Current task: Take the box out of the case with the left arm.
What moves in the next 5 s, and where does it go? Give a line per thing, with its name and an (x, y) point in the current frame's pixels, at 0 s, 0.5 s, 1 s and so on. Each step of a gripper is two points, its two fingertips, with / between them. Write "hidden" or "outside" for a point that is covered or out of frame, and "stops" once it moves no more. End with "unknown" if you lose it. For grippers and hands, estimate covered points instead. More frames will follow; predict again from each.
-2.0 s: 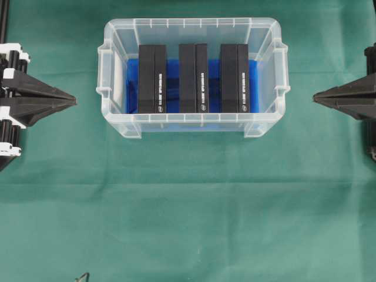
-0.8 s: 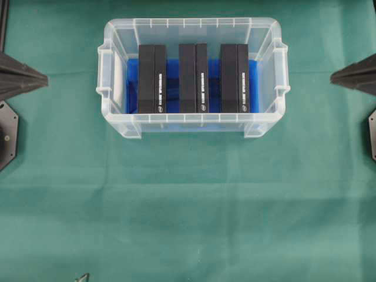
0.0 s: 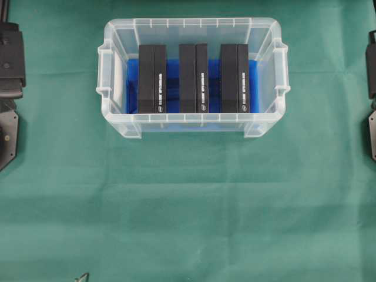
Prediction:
robot's left gripper: (11, 106)/(12, 110) outside/(1, 107) outside/(3, 100) (2, 60)/(6, 60) outside/(18, 59) outside/(36, 60) (1, 53)/(47, 58) (66, 42)/(113, 47) (144, 55)/(192, 62) (187, 62)/(235, 68) (186, 64)/(234, 71)

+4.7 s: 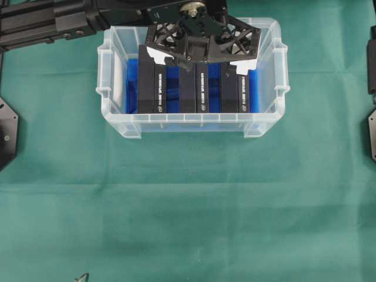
black RealSense box: (193, 80) (193, 80) (193, 80) (193, 80) (193, 80) (193, 80) (193, 80) (193, 80) (192, 80) (193, 75) (194, 71)
robot's left gripper: (186, 64)/(234, 71) (186, 64)/(234, 70) (186, 63)/(233, 71) (184, 65)/(231, 72) (181, 67)/(227, 75) (175, 80)/(218, 87) (174, 82)/(215, 86) (174, 84)/(214, 87) (180, 85)/(209, 87) (181, 86)/(210, 87) (184, 76)/(216, 77)

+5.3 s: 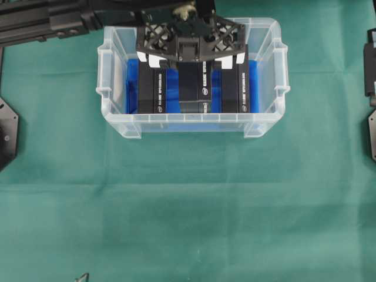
black RealSense box: (194, 68) (188, 58) (185, 54) (185, 53) (185, 54) (187, 75) (187, 135) (180, 177) (178, 182) (176, 188) (175, 192)
robot's left gripper: (180, 64)/(214, 66) (169, 46)/(207, 46) (168, 45)/(207, 45) (168, 44)/(207, 44) (168, 44)/(207, 44) (172, 63)/(210, 63) (170, 135)/(211, 137) (162, 179)/(204, 182) (166, 181)/(205, 184) (164, 191)/(196, 194) (160, 193)/(190, 196)

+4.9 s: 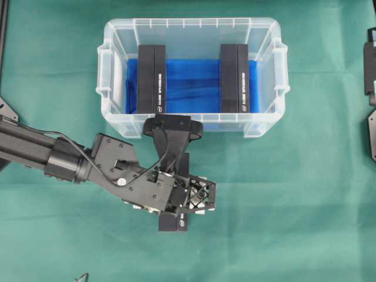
black RealSense box: (174, 192) (179, 191) (182, 192) stops
robot's left gripper: (160, 193)/(189, 196) (167, 193)/(197, 196) (161, 191)/(201, 195) (158, 191)/(199, 195) (162, 182)/(207, 188) (161, 173)/(208, 180) (95, 166)/(143, 170) (16, 149)/(62, 153) (5, 133)/(49, 137) (8, 87)/(53, 89) (7, 75)/(51, 76)

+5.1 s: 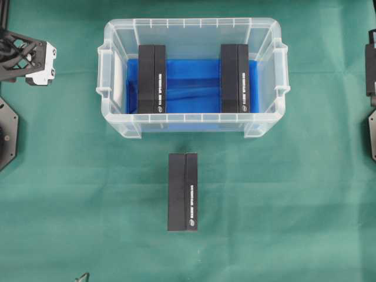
robot's left gripper: (7, 76)/(51, 76) (17, 76)/(60, 75) (90, 65)/(134, 67) (129, 65)/(173, 69) (128, 63)/(173, 68) (128, 63)/(172, 68) (127, 65)/(171, 69) (131, 74)/(172, 79) (135, 77)/(174, 82) (136, 77)/(174, 81) (141, 77)/(170, 80)

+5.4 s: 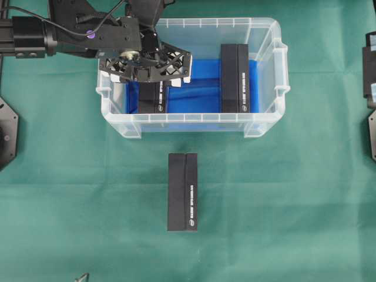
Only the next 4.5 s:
black RealSense box: (153, 79) (152, 81) (152, 72) (140, 61) (140, 62) (140, 62) (140, 62) (138, 79) (130, 131) (120, 176)
robot's left gripper: (141, 77)/(171, 80) (137, 82)/(167, 84) (134, 64)/(168, 65) (117, 43)/(156, 43) (117, 43)/(156, 43) (117, 44)/(156, 44) (117, 44)/(156, 44) (117, 60)/(156, 60) (106, 119)/(146, 120) (94, 164)/(135, 166)

